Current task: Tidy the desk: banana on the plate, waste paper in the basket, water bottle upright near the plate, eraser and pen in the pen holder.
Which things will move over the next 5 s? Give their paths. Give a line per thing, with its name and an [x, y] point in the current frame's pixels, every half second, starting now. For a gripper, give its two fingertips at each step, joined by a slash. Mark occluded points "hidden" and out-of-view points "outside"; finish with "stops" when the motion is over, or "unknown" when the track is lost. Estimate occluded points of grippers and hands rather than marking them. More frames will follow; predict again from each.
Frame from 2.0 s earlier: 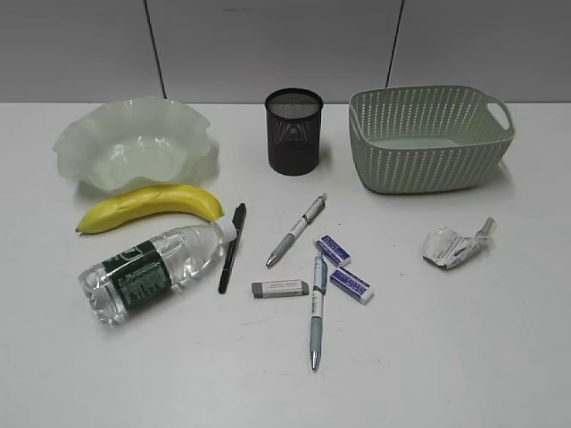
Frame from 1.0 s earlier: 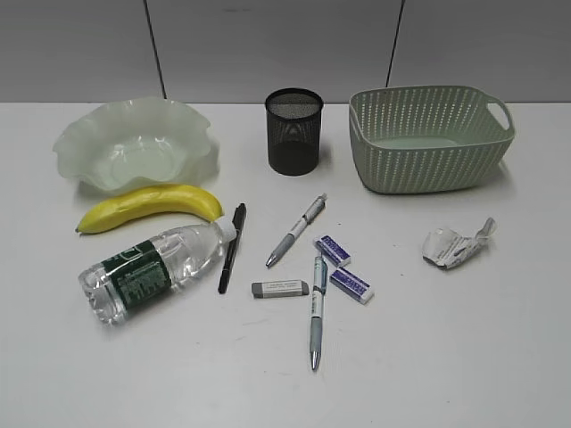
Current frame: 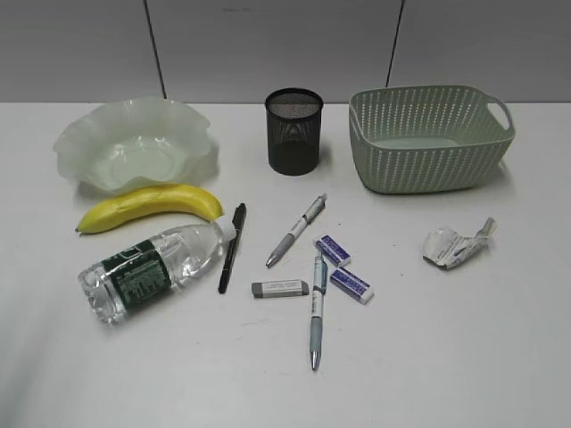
pale green wavy plate: [133, 144] [133, 144] [133, 144] [133, 144] [133, 144] [133, 144] [133, 144] [133, 144] [133, 144] [133, 144] [134, 132]
robot's left gripper: outside [19, 107]/[46, 109] [31, 172]/[66, 183] [69, 232]/[98, 244] [52, 222]/[83, 239] [21, 228]/[55, 238] [54, 199]/[82, 206] [57, 208]/[83, 227] [67, 217]/[93, 234] [85, 214]/[112, 232] [100, 213]/[115, 223]

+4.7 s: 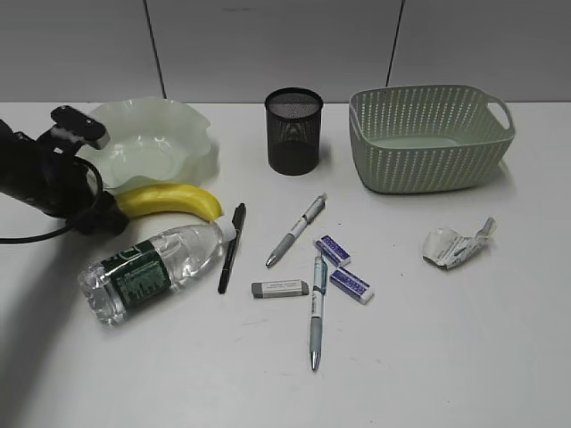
yellow banana: [150, 203] [160, 188] [135, 108] [121, 56] [132, 73] [156, 104] [177, 126] [169, 124] [142, 108] [136, 129] [137, 144]
pale green wavy plate: [133, 144] [135, 124] [134, 123] [133, 122] [133, 123] [132, 123] [142, 135] [148, 144] stops
robot's left gripper: [93, 209]/[119, 226] [101, 213]/[116, 223] [97, 169]/[113, 180] [60, 87]/[82, 96] [81, 105]/[102, 109] [108, 137]/[126, 143] [128, 161]/[143, 167] [116, 124]/[132, 130] [79, 127]/[98, 131] [70, 112]/[100, 117] outside/[23, 24]

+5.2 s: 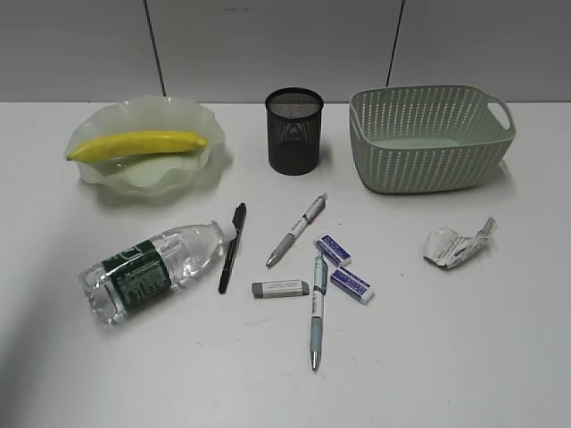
crumpled waste paper: [458, 245] [458, 245] [458, 245] [458, 245] [458, 245] [462, 230] [469, 211] [475, 191] [456, 168] [428, 144] [429, 148]
robot's right gripper: outside outside outside outside [538, 182]/outside [465, 227]/[515, 229] [441, 253]/[480, 256] [480, 253]/[483, 253] [481, 60]/[484, 60] [424, 109]/[446, 109] [477, 130]/[522, 124]

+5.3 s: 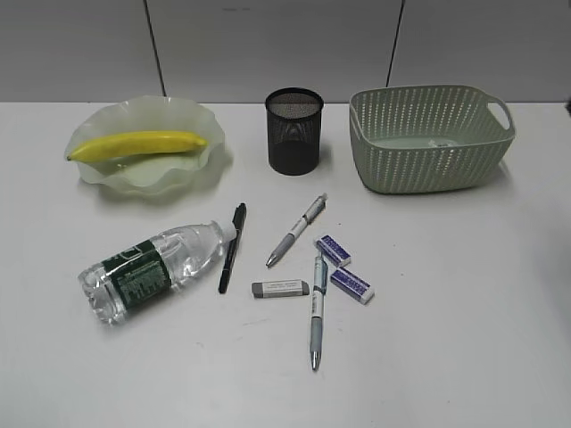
clear water bottle with green label: [155, 269] [155, 269] [155, 269] [155, 269] [155, 269] [155, 269] [154, 273] [152, 277] [140, 253] [128, 228] [121, 225]
robot's left gripper: outside outside outside outside [110, 155]/[140, 178] [155, 209]/[183, 241] [174, 232]/[200, 262] [176, 244]/[196, 266] [147, 180]/[171, 200] [90, 200]/[122, 212] [83, 200]/[121, 212]

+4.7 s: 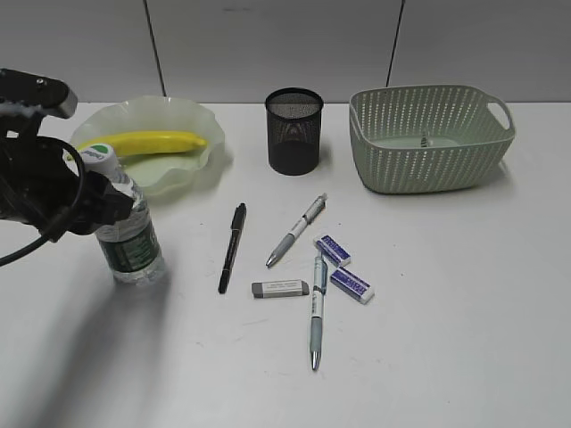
blue-grey and white pen: [318, 311] [318, 311] [318, 311] [318, 311] [318, 311] [318, 311] [318, 311] [318, 312] [319, 284] [305, 169] [269, 58]
robot's left gripper: [89, 200]/[121, 210] [70, 171]/[113, 185] outside outside stops
robot's right gripper: outside outside outside outside outside [544, 179]/[564, 167] [356, 254]/[384, 252] [300, 315]/[343, 314] [314, 322]/[324, 321] [312, 159]/[321, 158] [282, 60]/[289, 57]

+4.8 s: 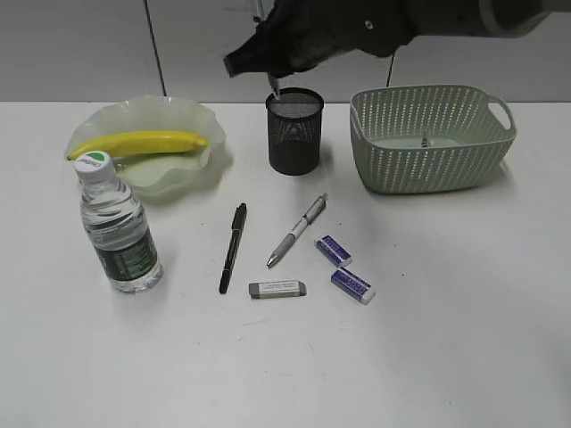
blue-grey and white pen: [267, 48] [275, 79] [284, 110] [287, 126] stops
robot's left gripper: outside outside outside outside outside outside outside [44, 16]/[82, 6] [235, 115]/[269, 116] [231, 190]/[264, 195] [224, 228]/[255, 235]
robot's right gripper: [267, 56]/[275, 53] [290, 59]/[297, 57] [291, 78]/[316, 73] [386, 72]/[416, 64] [508, 142]/[540, 130] outside outside stops

